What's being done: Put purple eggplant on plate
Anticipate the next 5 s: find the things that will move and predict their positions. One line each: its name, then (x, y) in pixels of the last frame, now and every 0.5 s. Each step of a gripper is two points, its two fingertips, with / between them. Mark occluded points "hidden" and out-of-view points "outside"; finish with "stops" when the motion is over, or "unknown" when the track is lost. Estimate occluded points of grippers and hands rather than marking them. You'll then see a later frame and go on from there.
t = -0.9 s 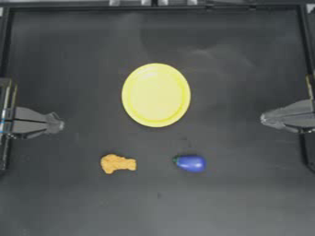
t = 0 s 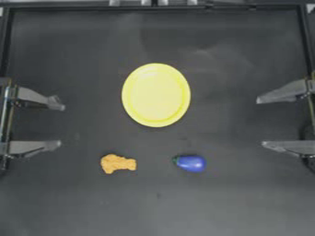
purple eggplant: (190, 163) (190, 163) (190, 163) (190, 163) (190, 163) (190, 163) (190, 163) (189, 158) (174, 121) (158, 100) (152, 93)
right gripper: (257, 101)/(262, 144) (232, 114)/(236, 150) (209, 126)/(208, 162) (196, 143)/(196, 174) (189, 149)/(189, 179) (187, 150)/(186, 180) (188, 155)/(187, 172) (188, 150)/(188, 167) (176, 113)/(175, 131) (160, 92)/(160, 110) (154, 85)/(156, 102)

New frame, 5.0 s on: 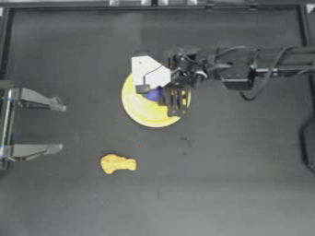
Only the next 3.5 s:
right gripper: (154, 85)/(156, 102) (153, 83)/(155, 101) (152, 80)/(155, 101) (152, 77)/(154, 100) (157, 72)/(158, 102) (164, 83)/(167, 112) (175, 90)/(176, 121) (181, 94)/(182, 126)

